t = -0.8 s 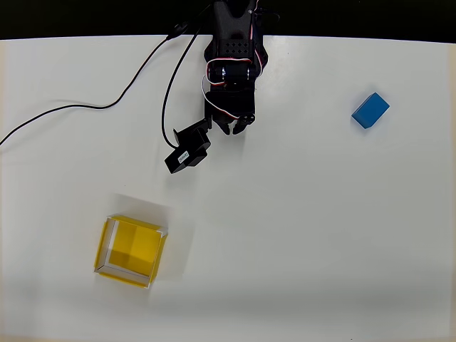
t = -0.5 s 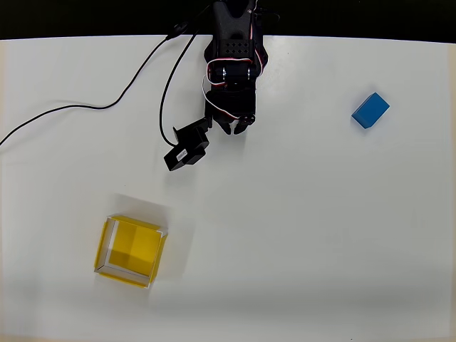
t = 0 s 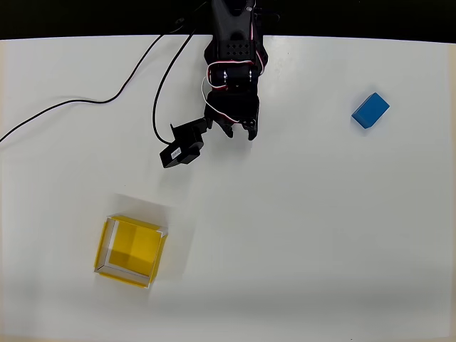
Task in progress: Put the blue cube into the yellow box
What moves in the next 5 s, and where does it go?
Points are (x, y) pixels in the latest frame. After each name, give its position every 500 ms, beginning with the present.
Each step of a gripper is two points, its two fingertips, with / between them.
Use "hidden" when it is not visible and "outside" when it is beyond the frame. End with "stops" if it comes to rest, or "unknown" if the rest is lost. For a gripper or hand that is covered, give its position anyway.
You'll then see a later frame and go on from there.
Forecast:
blue cube: (370, 110) (370, 110) (370, 110) hidden (370, 110) (370, 110) (374, 113) (377, 115) (390, 123) (336, 190) (222, 239)
gripper: (232, 138)/(246, 140) (278, 162)/(307, 170) (319, 144)/(359, 165) (340, 117)/(377, 140) (350, 103)/(387, 124) (357, 104)/(391, 122) (364, 107)/(389, 117) (365, 112)/(382, 113) (376, 123)/(395, 119) (326, 185)/(348, 182) (211, 236)/(233, 241)

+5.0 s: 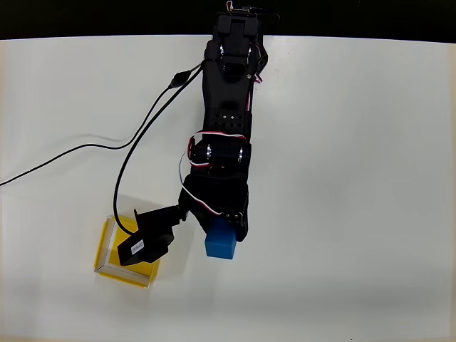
blue cube: (222, 239) (175, 246) (129, 253) (120, 255) (124, 257) (134, 261) stops
gripper: (211, 236)/(233, 241) (136, 245)/(155, 255) (113, 247)/(130, 258) (105, 246)/(121, 257) (105, 247)/(124, 262) (121, 254)/(132, 260) (191, 218)/(191, 218) (211, 174)/(211, 174) (222, 142)/(222, 142) (222, 132)/(222, 132) (223, 132)/(223, 132)

